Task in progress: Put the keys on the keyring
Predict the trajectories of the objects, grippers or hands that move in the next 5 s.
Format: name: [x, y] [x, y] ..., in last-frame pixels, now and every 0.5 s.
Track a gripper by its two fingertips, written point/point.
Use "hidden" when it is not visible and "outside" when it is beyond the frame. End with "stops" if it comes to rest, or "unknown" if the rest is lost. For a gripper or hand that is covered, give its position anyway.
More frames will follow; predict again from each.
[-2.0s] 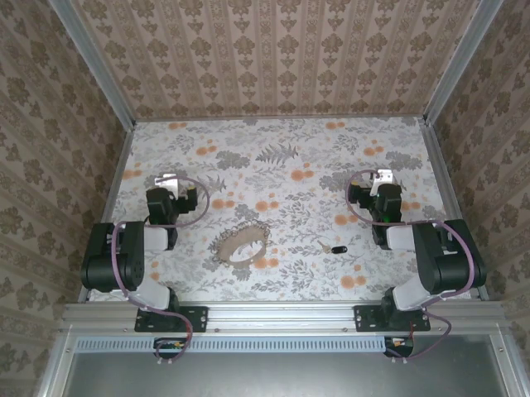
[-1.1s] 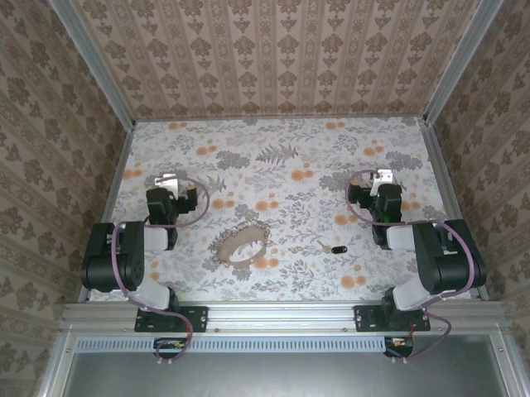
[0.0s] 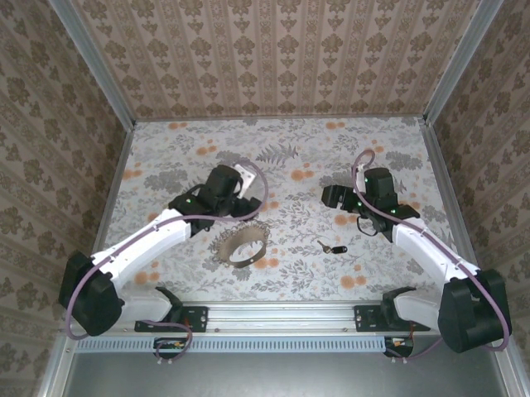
oval metal plate with keyrings: [241, 244] [241, 244] [241, 244] [241, 244] [241, 244] [241, 244] [241, 244] [241, 244] [241, 244] [241, 241] [248, 229]
robot's left gripper: [234, 189]/[255, 202] [261, 235]/[269, 246] [268, 244]/[273, 251] [270, 247]/[274, 253] [268, 242]/[272, 248] [273, 231]/[278, 238] [270, 236]/[274, 242] [267, 239]/[272, 244] [264, 238]/[268, 244] [264, 239]/[267, 243] [265, 234]/[265, 234]
robot's right gripper: [325, 193]/[347, 196] [322, 201]/[342, 206] [321, 204]/[341, 209] [319, 199]/[339, 205] [318, 202]/[337, 208] [315, 203]/[334, 209] [313, 204]/[331, 209] [311, 205]/[330, 210] stops

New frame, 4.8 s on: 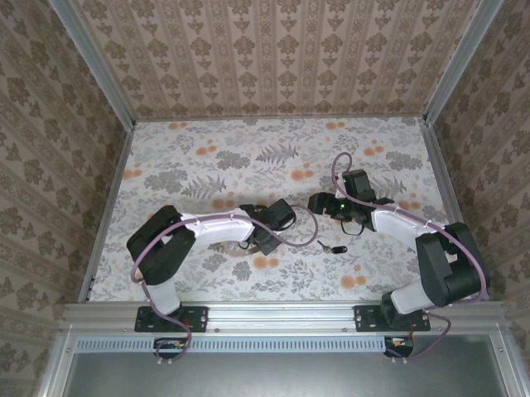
oval metal plate with keyrings: [241, 237] [258, 217] [274, 200] [281, 197] [289, 193] [291, 191] [289, 190] [287, 189] [292, 172] [296, 154] [288, 159]
robot's left gripper: [265, 239]/[266, 239] [268, 216]/[268, 216] [269, 180]/[269, 180] [286, 163]/[286, 163] [286, 165]/[286, 165] [287, 166]/[287, 166] [288, 165]/[288, 165] [288, 162]/[289, 167] [271, 142]/[282, 156] [258, 123]/[274, 133] [272, 121]/[277, 126]
robot's right gripper: [309, 205]/[327, 210] [309, 200]/[326, 204] [300, 182]/[309, 183] [295, 167]/[300, 166] [292, 157]/[295, 153] [290, 160]/[292, 156] [290, 161]/[290, 159] [291, 161]/[291, 161] [299, 149]/[299, 149] [302, 129]/[302, 129] [294, 126]/[294, 126]

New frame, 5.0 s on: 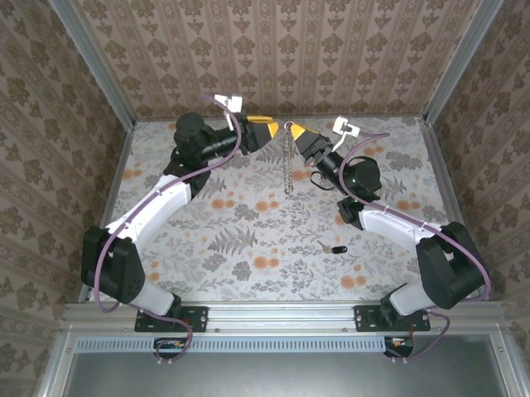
oval metal plate with keyrings: [288, 159] [283, 153] [285, 155] [286, 155] [287, 151] [287, 146] [287, 144] [285, 156] [285, 157] [287, 162] [287, 164]
robot's left gripper: [272, 121]/[277, 126] [275, 121]/[277, 125] [281, 127]/[283, 130] [283, 127]/[285, 130] [286, 128]/[287, 130] [286, 127]/[286, 128] [283, 132]/[283, 132] [282, 142]/[282, 142] [282, 144]/[282, 144] stops
robot's right gripper: [294, 126]/[294, 126] [292, 124]/[292, 124] [291, 123]/[291, 123] [291, 123]/[291, 123] [291, 123]/[291, 123] [291, 123]/[291, 123] [303, 122]/[304, 122] [301, 135]/[303, 133] [291, 149]/[292, 146] [291, 146]/[294, 143] [293, 143]/[296, 140]

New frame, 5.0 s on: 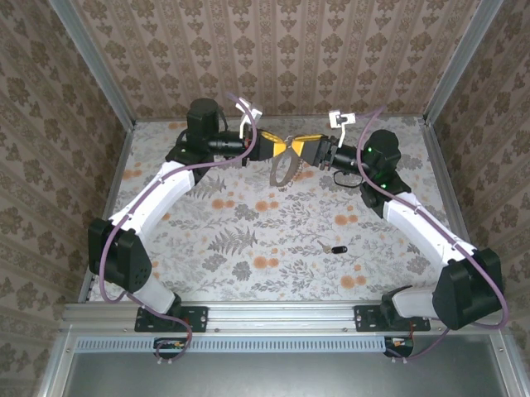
oval metal plate with keyrings: [287, 164] [291, 172] [293, 164] [294, 156] [293, 149] [287, 149] [293, 151] stops
robot's left gripper: [285, 147]/[285, 147] [287, 148]/[287, 148] [286, 145]/[287, 148] [261, 122]/[270, 132] [269, 118]/[272, 120] [282, 116]/[283, 117] [289, 119]/[289, 120] [290, 123]/[292, 125] stops
robot's right gripper: [293, 143]/[296, 140] [288, 145]/[289, 143] [290, 143]/[290, 143] [295, 133]/[295, 132] [300, 116]/[300, 116] stops

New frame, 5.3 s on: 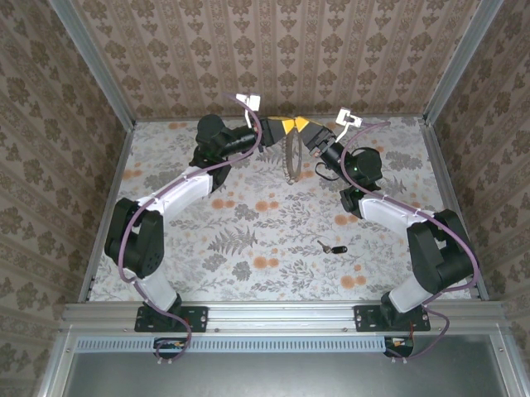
oval metal plate with keyrings: [293, 152] [296, 157] [284, 157] [288, 165] [289, 167] [290, 167] [286, 168] [286, 165] [287, 161] [293, 153] [291, 154]
robot's left gripper: [293, 123]/[293, 123] [292, 133]/[292, 133] [285, 133]/[285, 133] [285, 140]/[285, 140] [285, 140]/[285, 140] [285, 140]/[285, 140] [285, 141]/[285, 141] [285, 140]/[285, 140] [271, 122]/[275, 127] [286, 121]/[288, 124] [289, 122]/[291, 125]
robot's right gripper: [297, 119]/[298, 119] [304, 120]/[306, 121] [302, 135]/[305, 133] [294, 142]/[296, 139] [291, 142]/[292, 140] [296, 139]/[298, 136] [289, 143]/[290, 141] [289, 142]/[289, 142] [294, 136]/[294, 136] [298, 126]/[298, 126] [296, 127]/[296, 127]

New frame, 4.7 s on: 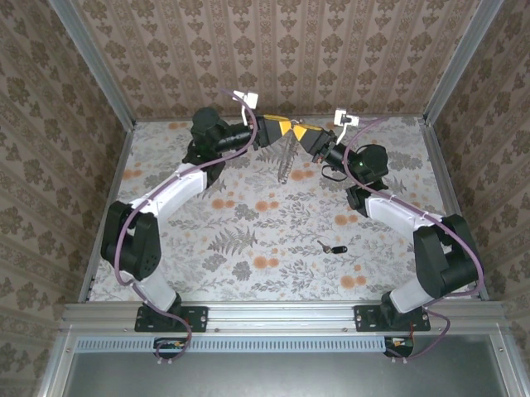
oval metal plate with keyrings: [289, 154] [293, 154] [293, 156] [290, 157] [289, 157] [287, 157] [286, 157] [284, 158] [294, 159] [287, 165] [282, 167]
robot's left gripper: [288, 122]/[290, 125] [285, 120]/[288, 124] [282, 121]/[283, 124] [284, 124]/[285, 127] [286, 127]/[288, 129] [289, 128]/[291, 130] [290, 130]/[291, 131] [291, 131]/[291, 131] [290, 136]/[290, 136] [285, 141]/[285, 141] [285, 139]/[285, 139]
robot's right gripper: [296, 127]/[296, 127] [296, 126]/[296, 126] [295, 130]/[295, 130] [293, 132]/[293, 132] [293, 132]/[293, 132] [293, 132]/[293, 132] [293, 132]/[293, 132] [293, 132]/[293, 132] [304, 129]/[309, 129] [317, 145]/[325, 148] [319, 158]/[327, 161]

